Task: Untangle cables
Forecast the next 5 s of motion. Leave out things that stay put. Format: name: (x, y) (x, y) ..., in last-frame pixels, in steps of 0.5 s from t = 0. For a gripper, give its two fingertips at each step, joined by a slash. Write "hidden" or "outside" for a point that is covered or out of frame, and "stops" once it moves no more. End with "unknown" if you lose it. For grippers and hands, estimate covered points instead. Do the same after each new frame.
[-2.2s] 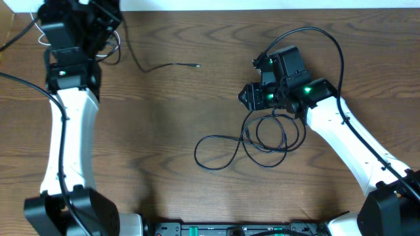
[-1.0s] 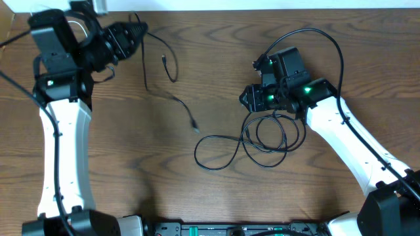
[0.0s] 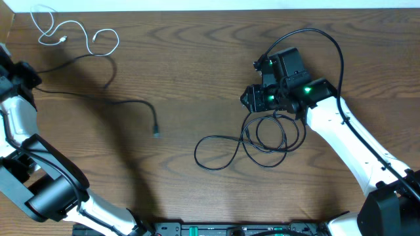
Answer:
short black cable: (76, 88) (54, 92) (52, 92) (50, 98) (50, 98) (50, 98) (50, 99) (50, 101) (52, 104) (54, 103) (57, 103)
robot's left gripper: (20, 70)/(21, 69) outside/(11, 63) outside/(7, 50) outside/(4, 66) (28, 89)/(50, 74) (65, 86)/(85, 78) (73, 85)/(74, 84) (60, 57)/(61, 56) (88, 89)/(88, 88) (81, 102)/(93, 83) (17, 135)/(29, 114)
robot's right gripper: (242, 99)/(255, 97) (242, 100)/(256, 98) (242, 102)/(257, 101) (242, 103)/(257, 101) (243, 106)/(259, 105) (244, 107)/(259, 106) stops

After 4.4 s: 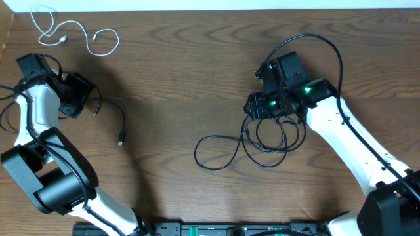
short black cable: (54, 104) (56, 103) (57, 102) (55, 101) (49, 97) (44, 95) (42, 96) (42, 96) (44, 97) stops
robot's left gripper: (84, 104)/(95, 86) (27, 126)/(40, 104) (8, 148)/(17, 131) (12, 135)/(18, 124) outside/(0, 116) outside (3, 91)/(22, 71) (64, 96)/(84, 79) (69, 96)/(86, 86) (77, 84)/(94, 79) (85, 84)/(87, 83)

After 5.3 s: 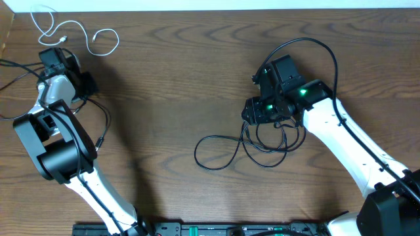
short black cable: (47, 98) (48, 101) (51, 105) (52, 106) (52, 105) (52, 104) (51, 103) stops
robot's left gripper: (88, 88)/(89, 88) (88, 93)/(89, 92) (90, 103)/(91, 102) (89, 120)/(103, 107) (101, 124)/(117, 112) (101, 127)/(113, 121) (107, 120)/(110, 119) (103, 103)/(104, 102) (92, 86)/(112, 73) (15, 88)/(37, 66) outside/(14, 120)

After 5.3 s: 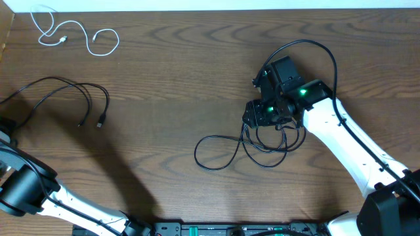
short black cable: (49, 102) (48, 95) (47, 88) (50, 85) (54, 85) stops
robot's left gripper: outside/(2, 125) (1, 133)/(6, 124) outside outside/(11, 75) outside (68, 67)/(72, 41) (182, 101)/(207, 94) (193, 112)/(224, 112) (174, 109)/(204, 102) stops
robot's right gripper: (244, 119)/(260, 117) (244, 119)/(260, 118) (244, 120)/(260, 119) (245, 122)/(261, 121) (244, 123)/(263, 122) (262, 116)/(291, 120) (286, 113)/(317, 121) (279, 125)/(308, 131) (274, 133)/(287, 136) (274, 128)/(286, 129) (272, 131)/(285, 131)

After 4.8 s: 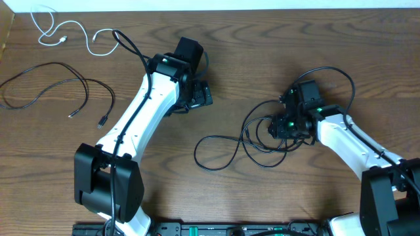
long coiled black cable: (259, 137) (259, 137) (259, 134) (266, 124) (275, 113) (274, 117) (273, 119) (272, 119) (272, 118) (273, 116) (262, 112)
robot's left gripper: (174, 109)/(204, 101) (174, 109)/(204, 101) (174, 109)/(204, 101) (174, 109)/(204, 101) (174, 109)/(204, 101) (175, 107)/(205, 99) (222, 103)/(249, 104) (229, 99)/(250, 105) (240, 99)/(241, 99) (236, 95)/(237, 95) (239, 53)/(240, 53)
robot's right gripper: (269, 130)/(281, 130) (276, 136)/(287, 137) (282, 131)/(282, 131) (282, 89)/(282, 89) (307, 47)/(307, 47) (300, 63)/(300, 63) (290, 74)/(290, 74) (277, 71)/(277, 71) (287, 69)/(287, 69) (326, 74)/(327, 75) (330, 82)/(368, 93)

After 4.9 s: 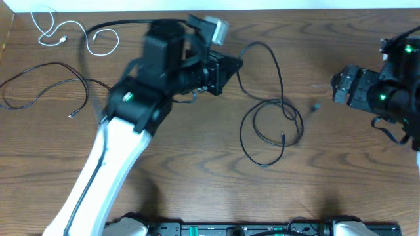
long coiled black cable: (272, 111) (224, 112) (224, 111) (224, 111) (233, 100) (241, 118) (245, 125) stops
robot's left gripper: (240, 60)/(242, 60) (234, 45)/(236, 46) (238, 44)/(239, 45) (238, 47)/(239, 47) (221, 64)/(222, 64) (205, 77)/(217, 76) (214, 85)/(228, 84) (228, 102)/(242, 100) (237, 116)/(248, 115) (235, 114)/(244, 113) (241, 115)/(242, 114)
robot's right gripper: (333, 79)/(372, 91) (287, 91)/(317, 84) (252, 85)/(273, 68) (252, 71)/(252, 71) (278, 53)/(278, 53) (297, 27)/(297, 27) (287, 50)/(313, 47) (280, 64)/(312, 62) (280, 68)/(312, 67) stops

